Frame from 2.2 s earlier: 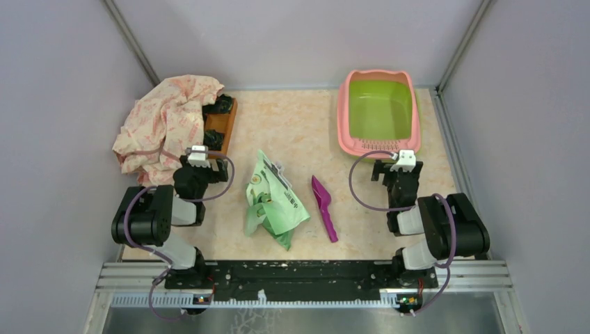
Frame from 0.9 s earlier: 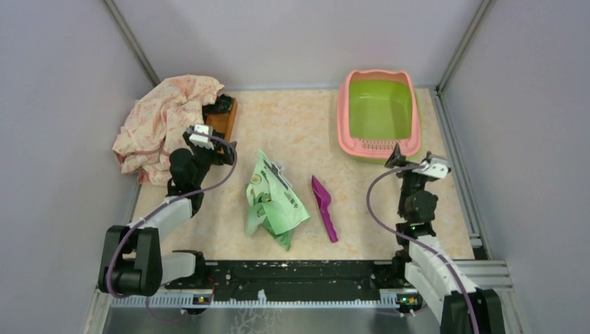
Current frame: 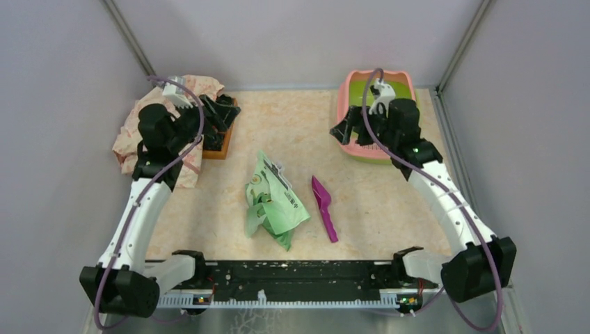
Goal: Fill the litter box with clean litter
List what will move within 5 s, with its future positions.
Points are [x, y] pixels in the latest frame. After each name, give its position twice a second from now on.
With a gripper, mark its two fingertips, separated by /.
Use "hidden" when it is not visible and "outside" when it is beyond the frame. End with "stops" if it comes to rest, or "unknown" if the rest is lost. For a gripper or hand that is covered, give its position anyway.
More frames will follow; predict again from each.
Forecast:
black and white bag clip: [279, 174] [279, 174] [279, 174] [279, 174] [279, 174] [279, 174] [280, 174] [281, 174] [283, 174] [281, 170] [280, 156]
robot's left gripper: [220, 109]/[239, 108] [219, 138]/[239, 131] [222, 159]/[241, 151] [222, 162]/[242, 154] stops
robot's right gripper: [332, 129]/[354, 127] [283, 154]/[301, 143] [271, 170]/[283, 159] [273, 170]/[283, 162] [274, 170]/[282, 164] [273, 170]/[283, 162] [272, 167]/[281, 160] [274, 165]/[280, 161] [276, 164]/[281, 161] [277, 162]/[282, 159] [275, 144]/[280, 141]

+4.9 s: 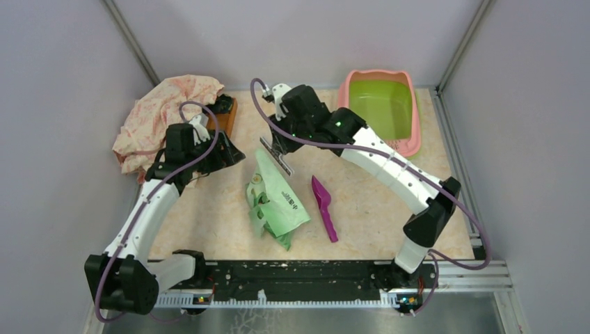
black and white bag clip: [277, 156] [298, 155] [333, 187] [347, 201] stops
robot's left gripper: [224, 163]/[244, 156] [224, 163]/[244, 157] [227, 162]/[246, 157] [228, 162]/[248, 157] [228, 163]/[248, 158] [232, 149]/[251, 144] stops
robot's right gripper: [274, 146]/[279, 143] [296, 144]/[301, 141] [339, 178]/[344, 176] [344, 190]/[352, 187] [318, 179]/[333, 172] [299, 199]/[316, 183] [294, 231]/[307, 208] [290, 223]/[303, 200] [292, 228]/[306, 203] [291, 234]/[302, 209] [297, 199]/[305, 189]

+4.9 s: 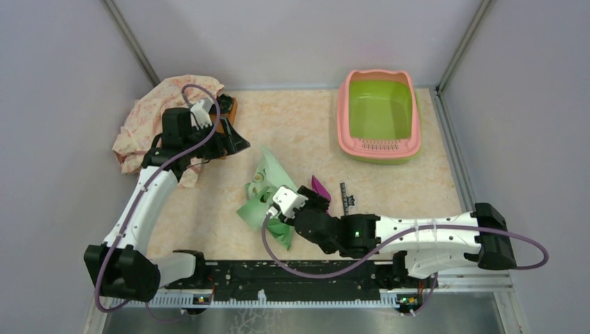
green litter bag: [271, 199] [276, 197] [276, 197] [274, 197] [275, 196] [278, 194] [278, 194] [278, 194] [278, 194] [283, 193] [280, 203]
robot's left gripper: [230, 149]/[249, 144] [231, 152]/[250, 148] [229, 154]/[248, 151] [248, 148]/[261, 146] [238, 144]/[254, 142] [238, 159]/[248, 156] [236, 175]/[236, 175] [235, 217]/[251, 209] [241, 220]/[254, 207] [249, 213]/[254, 206] [255, 189]/[261, 183]
robot's right gripper: [296, 202]/[306, 189] [307, 183]/[308, 183] [296, 170]/[297, 170] [292, 173]/[293, 173] [289, 171]/[290, 170] [302, 151]/[314, 140] [313, 121]/[327, 115] [313, 176]/[324, 172] [295, 179]/[304, 176] [294, 196]/[298, 194] [301, 214]/[304, 213]

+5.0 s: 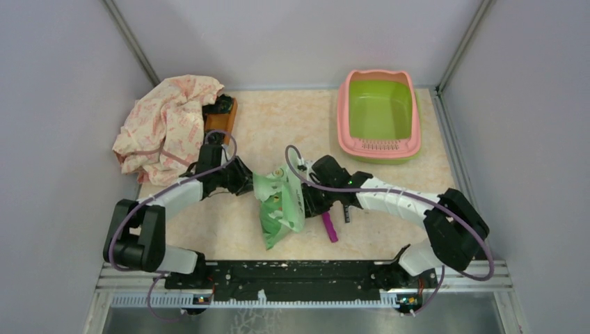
green litter bag: [279, 204] [275, 200] [265, 197] [252, 189] [227, 175] [228, 173] [229, 174] [229, 174] [229, 175] [231, 176] [238, 183]
robot's left gripper: [257, 187]/[262, 181] [268, 173]/[274, 167] [253, 157]/[263, 149] [214, 155]/[232, 141] [199, 161]/[218, 146] [200, 165]/[219, 150] [201, 170]/[221, 156] [202, 172]/[222, 159] [204, 173]/[224, 160] [204, 174]/[224, 161] [197, 165]/[218, 152]
robot's right gripper: [301, 216]/[304, 215] [295, 233]/[298, 232] [276, 224]/[279, 223] [257, 218]/[260, 217] [236, 210]/[240, 206] [271, 169]/[277, 162] [263, 147]/[269, 135] [253, 136]/[255, 121] [243, 142]/[240, 127] [239, 148]/[239, 148] [261, 157]/[261, 156]

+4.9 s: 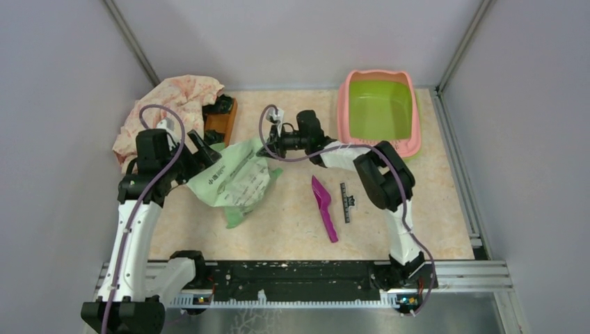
green litter bag: [234, 179] [252, 201] [260, 212] [259, 213] [258, 213] [254, 202] [253, 191] [253, 192] [253, 191] [252, 190] [255, 187]
robot's left gripper: [198, 168]/[219, 155] [192, 167]/[213, 153] [209, 186]/[226, 173] [224, 225]/[235, 204] [235, 235]/[240, 211] [238, 213]/[243, 192] [235, 186]/[241, 166] [241, 152]/[248, 134] [218, 177]/[226, 153] [224, 209]/[231, 188] [243, 194]/[250, 174]
robot's right gripper: [256, 154]/[256, 154] [277, 176]/[278, 176] [287, 191]/[287, 191] [287, 191]/[287, 191] [287, 191]/[287, 191] [285, 189]/[285, 189] [280, 197]/[280, 197] [282, 199]/[282, 198] [282, 197]/[282, 197] [280, 193]/[281, 193] [280, 191]/[280, 190]

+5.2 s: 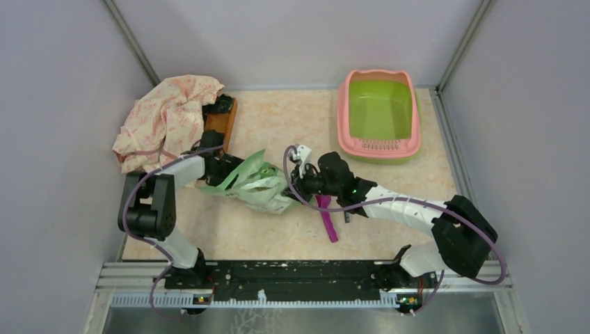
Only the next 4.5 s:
green litter bag: [255, 185] [261, 181] [266, 177] [268, 176] [269, 176] [270, 176] [272, 175] [281, 166] [290, 156] [293, 155]
robot's left gripper: [247, 191]/[254, 172] [254, 170]/[261, 152] [254, 151]/[263, 133] [252, 151]/[262, 133] [251, 150]/[261, 133] [251, 149]/[261, 132] [248, 145]/[259, 127] [234, 132]/[244, 113] [255, 129]/[266, 110] [278, 123]/[288, 108]
robot's right gripper: [281, 192]/[281, 192] [282, 188]/[282, 188] [278, 184]/[290, 173] [264, 191]/[273, 175] [269, 187]/[279, 171] [262, 186]/[271, 170] [264, 173]/[264, 172] [281, 141]/[281, 141] [301, 133]/[301, 133] [317, 130]/[317, 130]

